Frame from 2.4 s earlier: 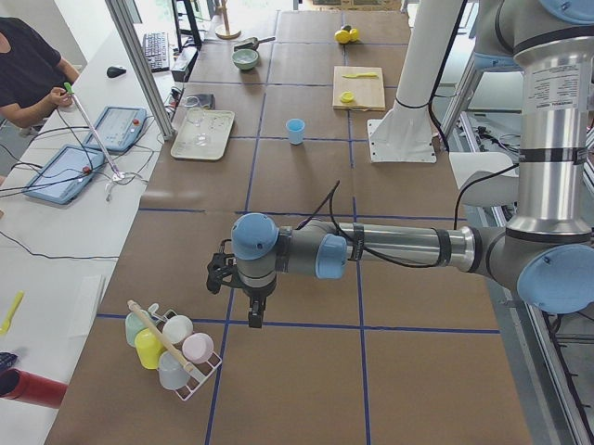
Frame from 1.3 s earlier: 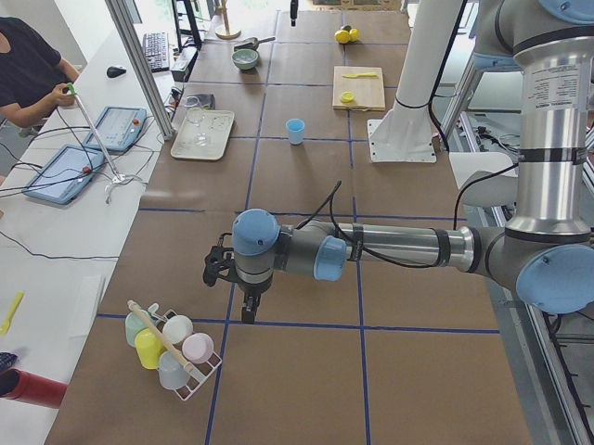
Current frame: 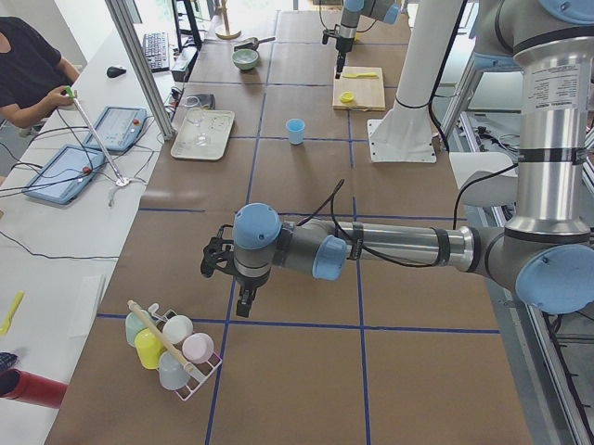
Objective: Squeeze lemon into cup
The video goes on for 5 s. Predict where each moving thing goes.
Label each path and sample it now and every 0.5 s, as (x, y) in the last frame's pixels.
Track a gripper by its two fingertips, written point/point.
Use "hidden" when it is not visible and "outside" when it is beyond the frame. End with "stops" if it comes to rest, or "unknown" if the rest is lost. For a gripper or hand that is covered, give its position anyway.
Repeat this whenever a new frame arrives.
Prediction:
robot's right gripper: (336, 81)/(337, 71) (338, 94)/(338, 84) (343, 101)/(342, 91) (344, 100)/(343, 90) (345, 102)/(344, 91) stops

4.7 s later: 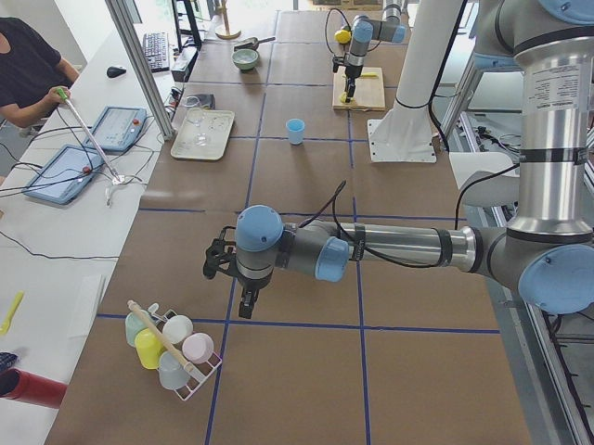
yellow lemon slice: (347, 95) (347, 95) (346, 94) (344, 87) (341, 81) (338, 75) (330, 72) (319, 81) (308, 95) (297, 109) (295, 116)
robot's right gripper: (347, 103)/(346, 94) (346, 103)/(346, 95) (346, 103)/(345, 96) (346, 102)/(345, 96) (342, 97)/(342, 91) (338, 81)/(338, 76) (330, 79)/(331, 74) (310, 91)/(312, 85) (294, 103)/(297, 97) (287, 119)/(291, 112) (292, 126)/(295, 119)

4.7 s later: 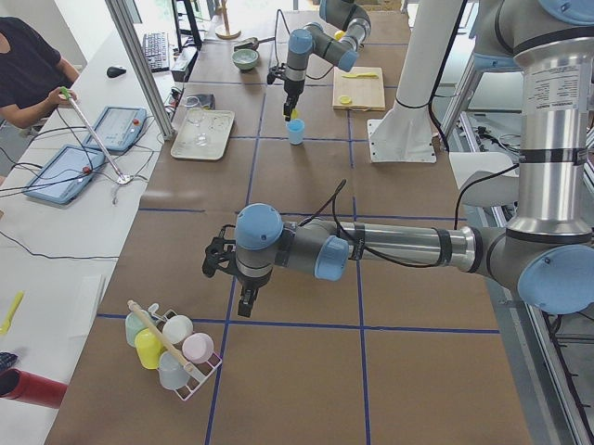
robot's left gripper: (247, 309)/(256, 276) (247, 309)/(257, 277) (247, 309)/(257, 277) (247, 309)/(256, 277) (238, 299)/(248, 267) (235, 260)/(245, 231) (240, 227)/(247, 201) (258, 233)/(265, 210) (268, 253)/(275, 231) (267, 265)/(274, 242) (269, 264)/(275, 242)
robot's right gripper: (288, 122)/(292, 115) (293, 127)/(297, 120) (294, 127)/(297, 120) (293, 128)/(298, 116) (287, 115)/(293, 103) (281, 73)/(284, 63) (278, 42)/(279, 33) (281, 16)/(280, 9) (284, 11)/(282, 4) stops

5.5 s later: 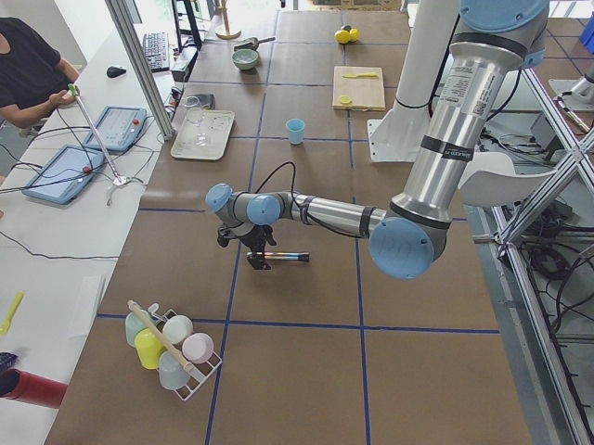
steel muddler with black tip: (278, 257) (277, 256) (276, 255) (262, 213) (248, 171) (250, 134) (270, 103) (275, 97) (275, 99) (280, 100) (285, 101)
robot's left gripper: (269, 268)/(275, 246) (271, 268)/(275, 251) (271, 259)/(273, 252) (258, 238)/(260, 232) (235, 180)/(240, 175) (243, 129)/(247, 124) (266, 101)/(269, 96) (282, 89)/(285, 85) (272, 98)/(275, 93) (274, 100)/(276, 95) (282, 101)/(285, 97)

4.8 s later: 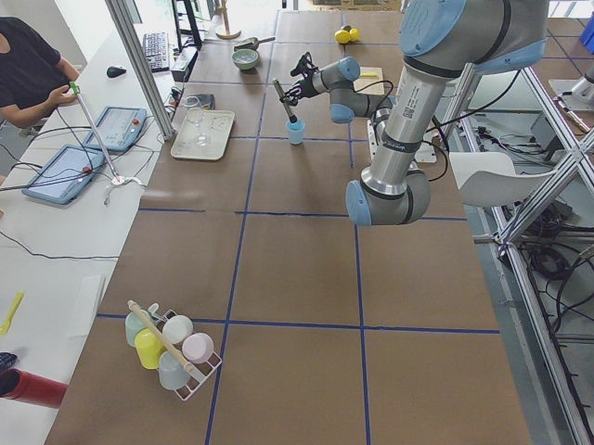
steel muddler with black tip: (285, 101) (286, 102) (286, 106) (286, 112) (286, 108) (287, 105) (287, 113) (288, 121) (290, 135) (298, 161) (304, 188)
robot's left gripper: (281, 101)/(283, 97) (283, 102)/(286, 97) (283, 105)/(286, 100) (282, 114)/(285, 109) (283, 113)/(285, 109) (283, 103)/(286, 98) (279, 94)/(282, 90) (273, 112)/(276, 108) (291, 136)/(291, 131) (300, 161)/(299, 156) (298, 200)/(300, 194)

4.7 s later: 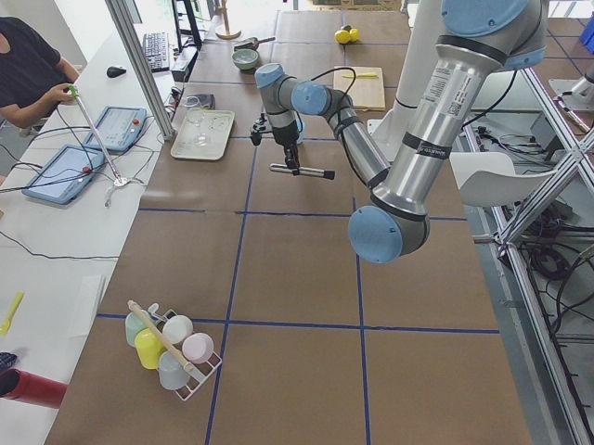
steel muddler with black tip: (302, 172) (306, 198) (306, 219) (301, 232) (294, 241) (294, 242) (294, 243) (294, 243) (294, 243) (294, 243) hidden
robot's left gripper: (297, 177)/(298, 172) (301, 208)/(302, 202) (301, 226)/(302, 219) (296, 238)/(297, 231) (290, 246)/(291, 239) (287, 248)/(288, 234) (267, 241)/(270, 219) (237, 231)/(244, 207) (225, 254)/(236, 227) (238, 291)/(249, 261) (248, 305)/(258, 273)

